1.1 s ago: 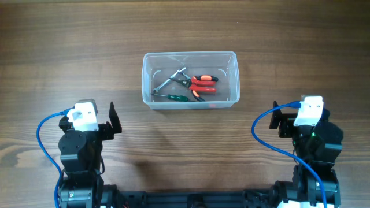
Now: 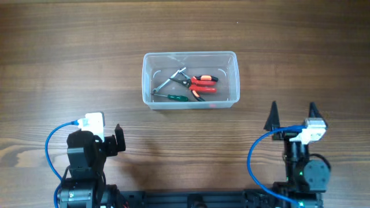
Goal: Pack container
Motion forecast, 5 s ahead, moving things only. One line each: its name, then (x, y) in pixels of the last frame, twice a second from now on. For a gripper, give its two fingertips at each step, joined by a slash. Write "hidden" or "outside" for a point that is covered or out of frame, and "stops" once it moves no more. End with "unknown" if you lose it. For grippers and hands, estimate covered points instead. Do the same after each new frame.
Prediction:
left gripper: (83, 125)/(118, 124) (83, 125)/(118, 124) (83, 125)/(118, 124) (84, 121)/(119, 120) (84, 116)/(120, 115) (85, 111)/(121, 110) stops
right gripper: (275, 101)/(312, 102) (266, 104)/(302, 104) (258, 107)/(291, 106) (256, 108)/(288, 108) (255, 109)/(287, 109) (255, 110)/(286, 111) (254, 110)/(286, 111) (256, 108)/(289, 104) (255, 108)/(291, 102) (258, 107)/(295, 102) (258, 107)/(295, 102)

